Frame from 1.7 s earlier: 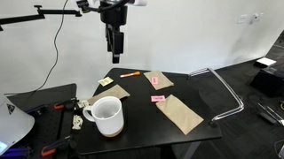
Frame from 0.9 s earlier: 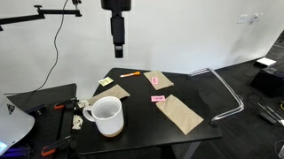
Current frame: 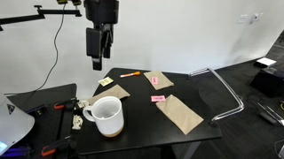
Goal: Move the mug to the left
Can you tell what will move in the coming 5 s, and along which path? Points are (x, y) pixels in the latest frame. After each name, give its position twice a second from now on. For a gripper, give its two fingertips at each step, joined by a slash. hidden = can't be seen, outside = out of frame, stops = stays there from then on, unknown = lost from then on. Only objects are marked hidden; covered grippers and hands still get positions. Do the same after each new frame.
gripper: (99, 69)/(107, 58) (94, 78)/(105, 66) (97, 84)/(108, 71) (96, 90)/(108, 75) (95, 94)/(108, 79) (100, 98)/(111, 81) (101, 101)/(111, 84) (104, 104)/(114, 87) (108, 109)/(117, 92) (113, 111)/(119, 98) (117, 107)/(118, 105)

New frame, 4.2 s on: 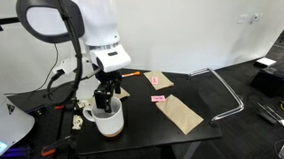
white mug with cork base: (107, 117) (109, 116) (111, 114) (114, 112) (129, 93) (135, 71) (136, 61) (134, 64) (134, 68) (133, 71) (134, 73)
gripper: (109, 111)/(118, 94) (115, 110)/(119, 101) (117, 107)/(118, 105) (121, 104)/(121, 102) (134, 86)/(134, 85) (138, 65)/(138, 64) (136, 56)/(136, 55) (135, 59)/(135, 58) (134, 64)/(134, 63) (133, 67)/(133, 66) (133, 69)/(133, 68)

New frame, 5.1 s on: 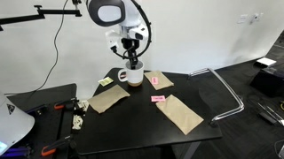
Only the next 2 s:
gripper: (134, 69)/(133, 68) (135, 70)/(135, 69) (139, 69)/(136, 64) (139, 64)/(135, 55) (135, 50)/(130, 42)

